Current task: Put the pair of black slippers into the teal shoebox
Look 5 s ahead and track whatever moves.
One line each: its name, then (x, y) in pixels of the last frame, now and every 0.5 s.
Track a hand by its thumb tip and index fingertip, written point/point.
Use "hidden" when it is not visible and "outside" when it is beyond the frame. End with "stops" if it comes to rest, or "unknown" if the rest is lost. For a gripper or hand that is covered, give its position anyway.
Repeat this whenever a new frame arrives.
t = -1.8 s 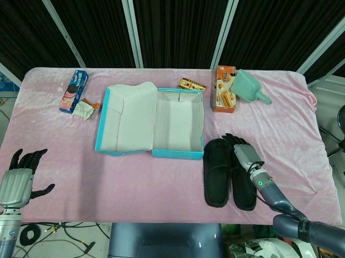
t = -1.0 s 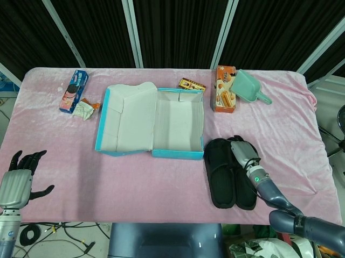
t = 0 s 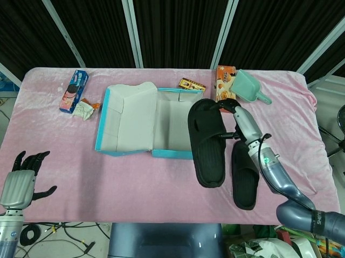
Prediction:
black slipper: (207, 142) (195, 127) (192, 116) (192, 111) (192, 122) (194, 130) (200, 133) (203, 136) (206, 139) stops
teal shoebox: (150, 121) (150, 121) (150, 121) (150, 121) (154, 123) (158, 125) (162, 127) (165, 128) (168, 130) stops
left robot hand: (57, 187)/(50, 152) (54, 189)/(46, 154) (52, 189)/(45, 155) (51, 189)/(43, 155) (52, 189)/(43, 155) (52, 189)/(44, 155) (54, 189)/(46, 154) stops
right robot hand: (218, 135)/(211, 107) (202, 119)/(198, 95) (196, 111)/(196, 88) (194, 106)/(195, 84) (190, 116)/(191, 93) (190, 122)/(190, 99) (194, 126)/(194, 103) (197, 130)/(197, 106) (198, 134)/(198, 107) (198, 138)/(195, 108) (199, 144)/(191, 118)

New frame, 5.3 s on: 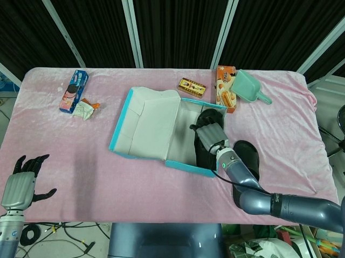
black slipper: (245, 175) (245, 175) (245, 175) (245, 175) (245, 175) (246, 175) (246, 175) (247, 175) (255, 163) (230, 147) (197, 128)
right robot hand: (199, 148)/(190, 126) (203, 150)/(198, 131) (203, 150)/(196, 123) (246, 168)/(236, 134) (252, 179)/(246, 144) (250, 173)/(243, 145) (252, 169)/(246, 146) (254, 169)/(248, 144) (264, 160)/(261, 133) (243, 145)/(240, 116) (211, 127)/(210, 99)

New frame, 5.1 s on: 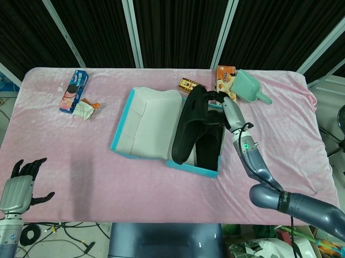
black slipper: (209, 140) (209, 140) (209, 141) (208, 144) (207, 149) stops
black slipper: (191, 124) (184, 117) (182, 125) (182, 133) (178, 142) (178, 146) (181, 147) stops
teal shoebox: (170, 131) (170, 131) (170, 131) (168, 136) (167, 145) (166, 148) (168, 152) stops
right robot hand: (205, 123)/(204, 96) (198, 119)/(198, 90) (195, 128)/(193, 100) (196, 134)/(192, 107) (191, 141)/(185, 116) (189, 145)/(181, 119) (190, 149)/(179, 112) (201, 152)/(188, 115) (215, 161)/(203, 124) (200, 164)/(184, 135) (190, 162)/(175, 138)

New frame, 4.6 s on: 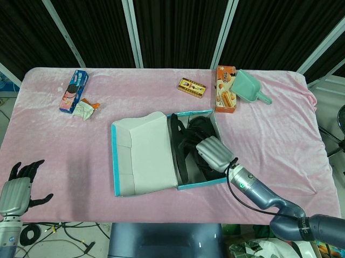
black slipper: (206, 148) (206, 148) (206, 148) (206, 149) (206, 149) (207, 149) (208, 151) (210, 153) stops
black slipper: (181, 147) (180, 148) (180, 149) (180, 151) (180, 152) (183, 153) (184, 155) stops
teal shoebox: (168, 152) (168, 152) (168, 153) (168, 153) (168, 154) (168, 154) (170, 155) (171, 158) stops
right robot hand: (196, 164)/(180, 134) (190, 162)/(175, 139) (188, 163)/(174, 144) (190, 164)/(175, 146) (191, 166)/(176, 149) (193, 170)/(177, 154) (194, 174)/(178, 159) (196, 178)/(180, 161) (199, 182)/(181, 164) (200, 185)/(181, 168) (201, 187)/(182, 169)

